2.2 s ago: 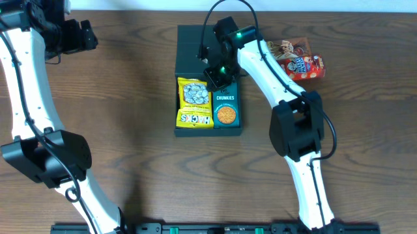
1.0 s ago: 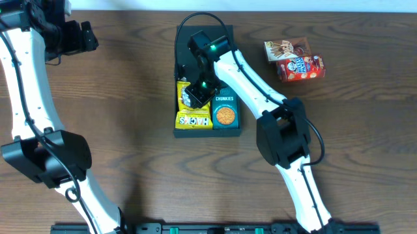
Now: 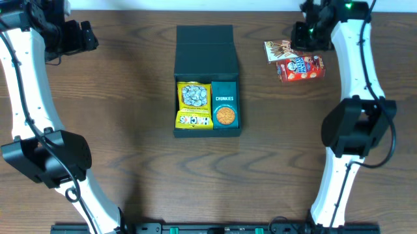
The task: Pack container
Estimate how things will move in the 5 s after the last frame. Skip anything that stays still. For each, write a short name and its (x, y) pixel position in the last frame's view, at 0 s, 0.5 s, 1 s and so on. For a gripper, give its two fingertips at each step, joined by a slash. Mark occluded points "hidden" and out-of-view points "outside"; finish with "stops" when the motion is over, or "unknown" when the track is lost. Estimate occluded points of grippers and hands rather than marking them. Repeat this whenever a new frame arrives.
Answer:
red Hello Panda packet: (301, 68) (301, 68) (301, 68) (301, 68) (300, 70) (298, 72) (275, 76) (247, 79) (216, 82) (221, 91) (222, 95)
robot's right gripper: (292, 46)/(292, 46) (303, 51)/(303, 51) (305, 43)/(302, 72) (300, 49)/(300, 76) (298, 61)/(299, 78) (292, 65)/(296, 78) (267, 69)/(274, 80) (241, 67)/(253, 73) (211, 86)/(224, 86) (215, 94)/(227, 95) (212, 94)/(236, 96)

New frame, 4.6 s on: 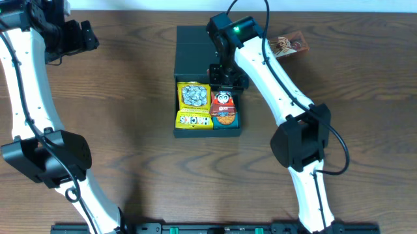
brown Pocky box: (285, 46) (285, 46) (285, 46) (285, 46) (285, 46) (285, 46) (285, 46) (285, 46) (285, 46) (285, 46) (285, 55)
robot's left gripper: (66, 52)/(97, 43) (66, 52)/(97, 43) (67, 54)/(98, 45) (67, 56)/(99, 47) (67, 56)/(99, 47) (67, 56)/(99, 47) (67, 56)/(99, 47) (67, 55)/(98, 46) (68, 56)/(99, 47) (71, 63)/(102, 54) (71, 63)/(102, 54)
robot's right gripper: (216, 95)/(228, 96) (218, 95)/(230, 96) (224, 96)/(224, 96) (224, 100)/(224, 100) (224, 77)/(224, 77) (261, 9)/(284, 28) outside/(279, 15) (280, 8)/(286, 28) (285, 25)/(290, 44) (279, 24)/(283, 40) (278, 44)/(283, 57)

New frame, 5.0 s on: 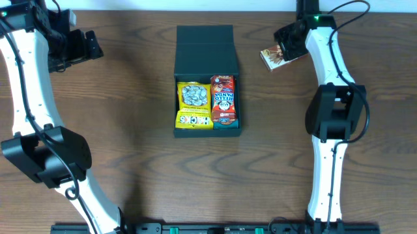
brown Pocky box: (285, 55) (286, 69) (287, 81) (287, 81) (287, 81) (286, 78) (286, 74) (285, 69) (228, 75) (194, 92) (197, 98)
robot's right gripper: (278, 44)/(283, 57) (275, 68)/(286, 83) (283, 56)/(305, 77) (279, 68)/(299, 89) (274, 70)/(293, 90) (274, 73)/(293, 93) (277, 78)/(290, 92) (275, 64)/(289, 76) (218, 69)/(238, 72) (184, 100)/(205, 97) (183, 110)/(213, 109)

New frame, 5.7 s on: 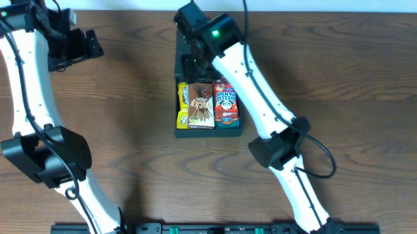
robot's left gripper: (72, 62)/(102, 53) (72, 62)/(102, 52) (72, 62)/(102, 52) (81, 53)/(109, 44) (157, 40)/(157, 39) (163, 44)/(164, 44) (170, 56)/(170, 56) (173, 59)/(173, 59) (168, 57)/(168, 57) (156, 54)/(156, 54) (170, 56)/(171, 56)
robot's right gripper: (191, 80)/(202, 79) (203, 107)/(203, 107) (203, 116)/(203, 116) (219, 56)/(219, 56) (263, 39)/(263, 39) (255, 53)/(255, 53) (242, 62)/(242, 62) (228, 67)/(228, 67) (230, 60)/(230, 60) (230, 59)/(230, 59) (228, 56)/(228, 56)

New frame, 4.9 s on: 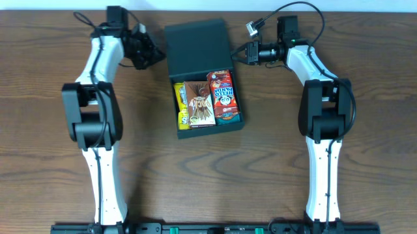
dark green box with hinged lid: (203, 79) (205, 73) (208, 69) (209, 88) (210, 109) stops
robot's left gripper: (165, 56)/(165, 56) (175, 49)/(175, 49) (183, 47)/(183, 47) (187, 42)/(187, 42) (185, 54)/(185, 54) (187, 63)/(188, 63) (188, 65)/(188, 66) (195, 93)/(195, 94) (215, 112)/(216, 112) (213, 117)/(214, 117) (213, 120)/(214, 120)
robot's right gripper: (229, 57)/(229, 57) (227, 55)/(227, 55) (227, 56)/(227, 56) (221, 43)/(221, 43) (219, 38)/(219, 38) (257, 55)/(257, 55) (296, 37)/(296, 37) (281, 87)/(281, 87) (269, 147)/(269, 147) (249, 156)/(249, 156) (227, 154)/(227, 154)

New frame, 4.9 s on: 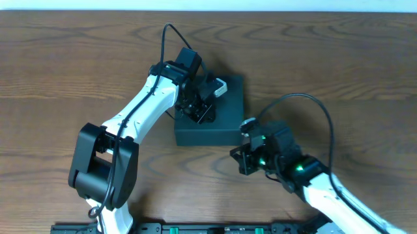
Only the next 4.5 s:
robot's left gripper: (213, 120)/(214, 120) (213, 120)/(213, 120) (213, 120)/(213, 121) (211, 122)/(211, 122) (183, 98)/(185, 100) (155, 108)/(188, 128) (155, 108)/(188, 128) (89, 122)/(133, 130) (95, 148)/(131, 146) (101, 147)/(133, 144)
robot's right gripper: (231, 154)/(231, 154) (224, 147)/(224, 147) (225, 142)/(225, 142) (213, 143)/(213, 143) (264, 130)/(269, 129) (253, 138)/(281, 130) (255, 154)/(283, 148) stops

